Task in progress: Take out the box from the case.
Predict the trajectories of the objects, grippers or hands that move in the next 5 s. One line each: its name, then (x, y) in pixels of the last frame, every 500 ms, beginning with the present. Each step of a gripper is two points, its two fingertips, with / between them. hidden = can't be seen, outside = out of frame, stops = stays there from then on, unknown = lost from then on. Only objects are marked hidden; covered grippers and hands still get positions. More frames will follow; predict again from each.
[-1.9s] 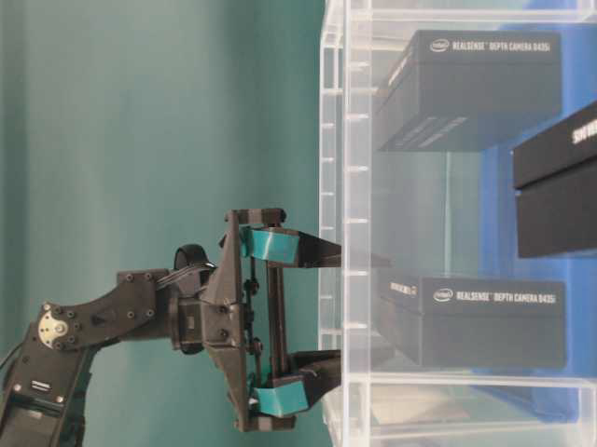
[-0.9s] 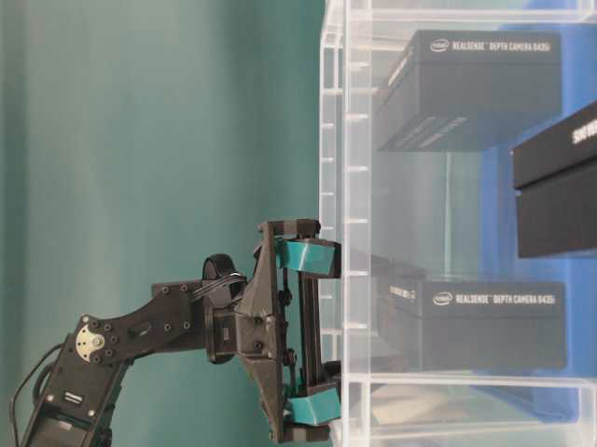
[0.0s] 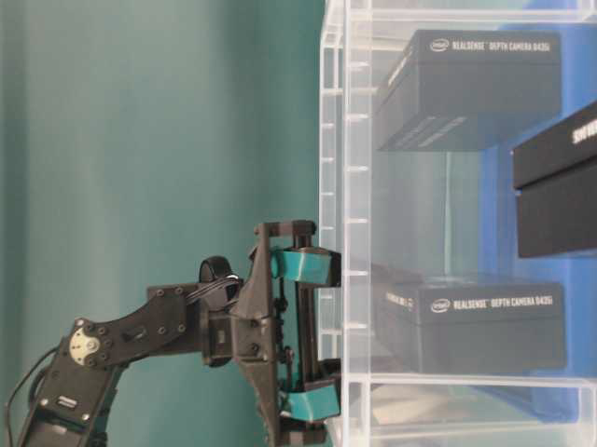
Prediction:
black RealSense camera box: (466, 325) (348, 319) (230, 312) (152, 316) (137, 318) (138, 318) (138, 318) (131, 318) (104, 350) (88, 400) (208, 430)
robot's left gripper: (418, 350)/(415, 285) (326, 330)/(322, 262) (204, 331)/(198, 262) (118, 346)/(110, 274) (113, 347)/(105, 275) (113, 347)/(105, 276) (113, 347)/(105, 276) (112, 347)/(104, 276) (73, 364)/(61, 272) outside outside/(129, 356)

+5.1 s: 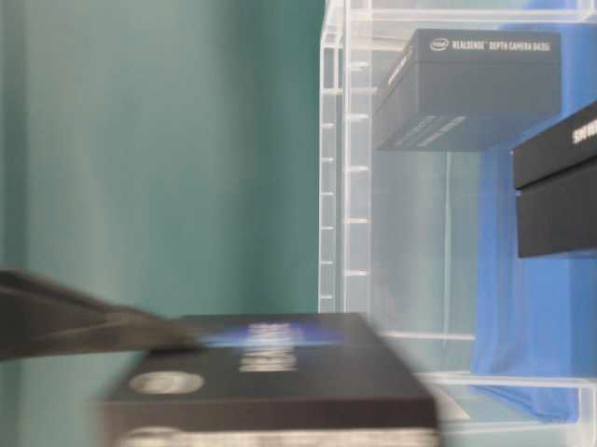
black RealSense camera box: (266, 431) (568, 445) (591, 438) (588, 428) stops
robot's left gripper: outside/(187, 353) outside/(488, 427) outside/(583, 444) outside/(595, 436) outside/(591, 390) outside/(524, 361) outside/(231, 313) outside/(158, 366) outside outside outside

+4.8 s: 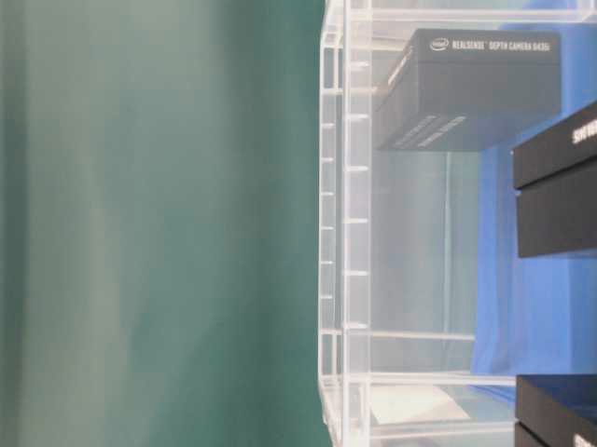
robot's right gripper: outside outside outside outside outside (307, 72)/outside (319, 150)/(330, 48) (318, 150)/(330, 49) (317, 150)/(328, 49) (317, 150)/(327, 50) (358, 155)/(366, 56)

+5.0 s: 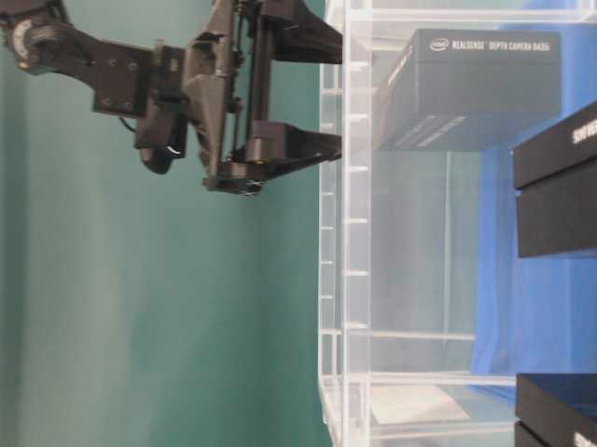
black RealSense camera box: (466, 90) (466, 90) (466, 90) (449, 88) (431, 85) (394, 78) (287, 60) (241, 62) (202, 63) (200, 61) (198, 58)
robot's right gripper: (358, 155)/(366, 56) (403, 159)/(407, 61) (416, 162)/(422, 64) (415, 149)/(420, 78) (412, 147)/(417, 75) (338, 127)/(341, 54) (226, 112)/(228, 37) (155, 114)/(160, 39) (155, 114)/(160, 39) (155, 113)/(159, 39) (151, 109)/(154, 31)

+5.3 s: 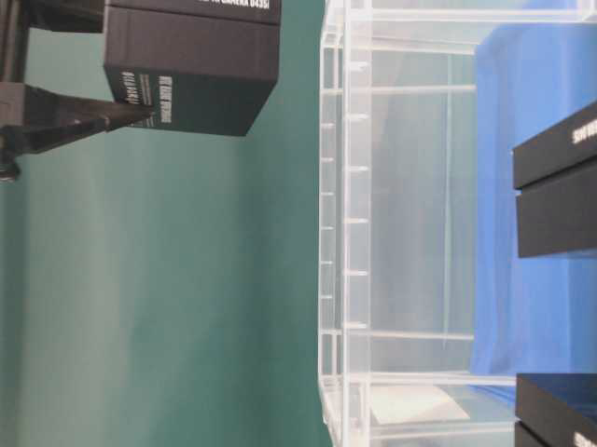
black RealSense camera box: (192, 56) (167, 30) (253, 13) (376, 0) (514, 0) (578, 0) (583, 1) stops
robot's right gripper: (140, 112)/(145, 28) (108, 78)/outside (92, 59)/outside (291, 41)/outside outside outside outside (569, 6)/outside (465, 32)/outside (226, 39)/outside (207, 38)/outside

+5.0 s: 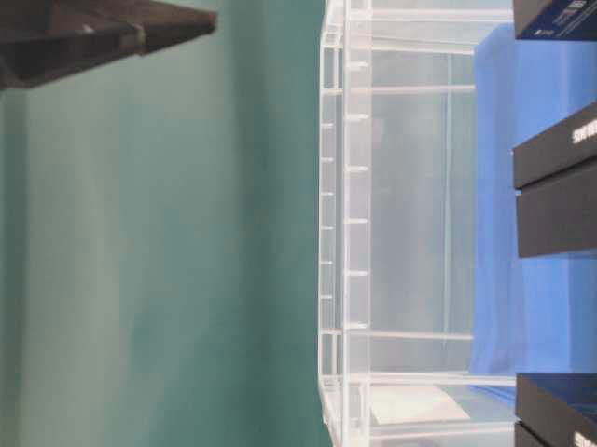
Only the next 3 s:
robot's right gripper: (205, 35)/outside outside outside outside outside outside outside

